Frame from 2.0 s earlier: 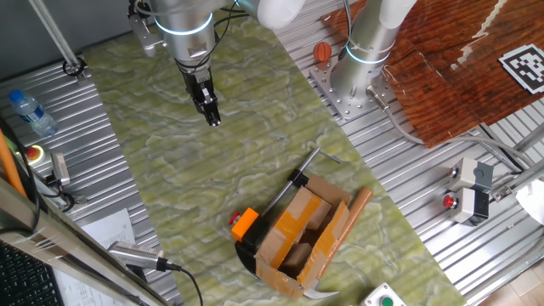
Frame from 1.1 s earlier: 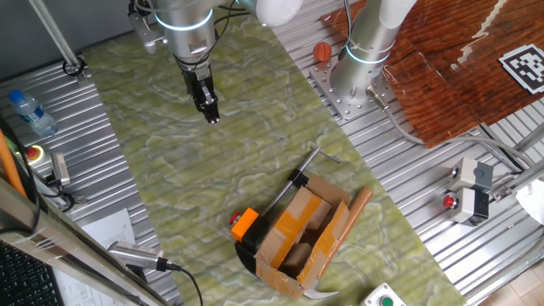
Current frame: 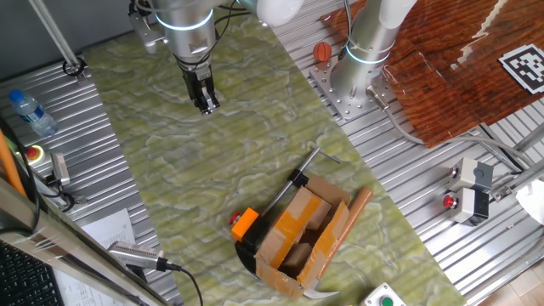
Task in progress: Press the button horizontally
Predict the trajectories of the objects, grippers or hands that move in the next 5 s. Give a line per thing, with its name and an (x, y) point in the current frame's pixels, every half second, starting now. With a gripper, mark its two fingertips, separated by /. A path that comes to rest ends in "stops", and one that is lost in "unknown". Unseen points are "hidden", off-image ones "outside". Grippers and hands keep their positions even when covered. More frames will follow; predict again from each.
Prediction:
gripper: (205, 115)/(205, 115) (205, 115)/(205, 115) (205, 115)/(205, 115) (205, 115)/(205, 115) (205, 115)/(205, 115) (205, 116)/(205, 116) (204, 118)/(204, 118) (203, 130)/(203, 130) (200, 149)/(200, 149) (199, 164)/(199, 164) (204, 185)/(204, 185)

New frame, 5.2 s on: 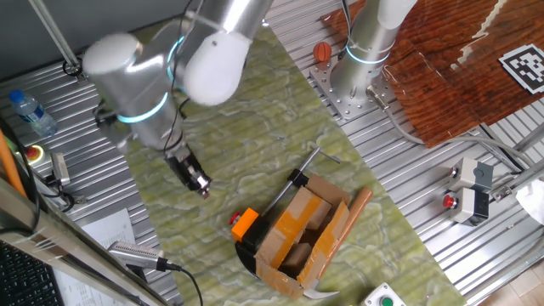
gripper: (206, 195)/(206, 195) (207, 197)/(207, 197) (207, 196)/(207, 196) (211, 200)/(211, 200) (219, 204)/(219, 204) (225, 209)/(225, 209) (229, 212)/(229, 212) (233, 212)/(233, 212) stops

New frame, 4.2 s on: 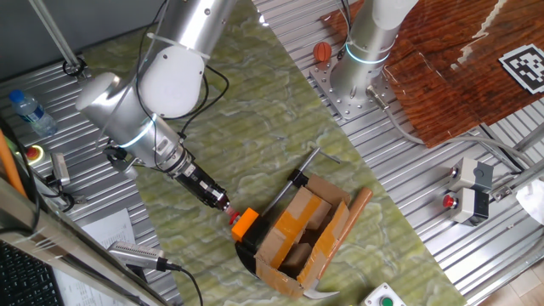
gripper: (233, 213)/(233, 213) (234, 214)/(234, 214) (234, 214)/(234, 214) (235, 214)/(235, 214) (236, 215)/(236, 215) (237, 217)/(237, 217) (237, 218)/(237, 218) (237, 217)/(237, 217) (234, 214)/(234, 214) (225, 204)/(225, 204) (216, 192)/(216, 192)

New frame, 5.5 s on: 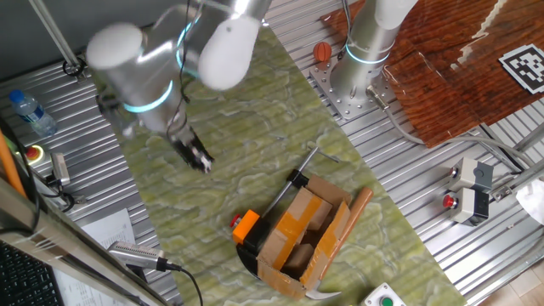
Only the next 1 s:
gripper: (205, 167)/(205, 167) (203, 134)/(203, 134) (205, 127)/(205, 127)

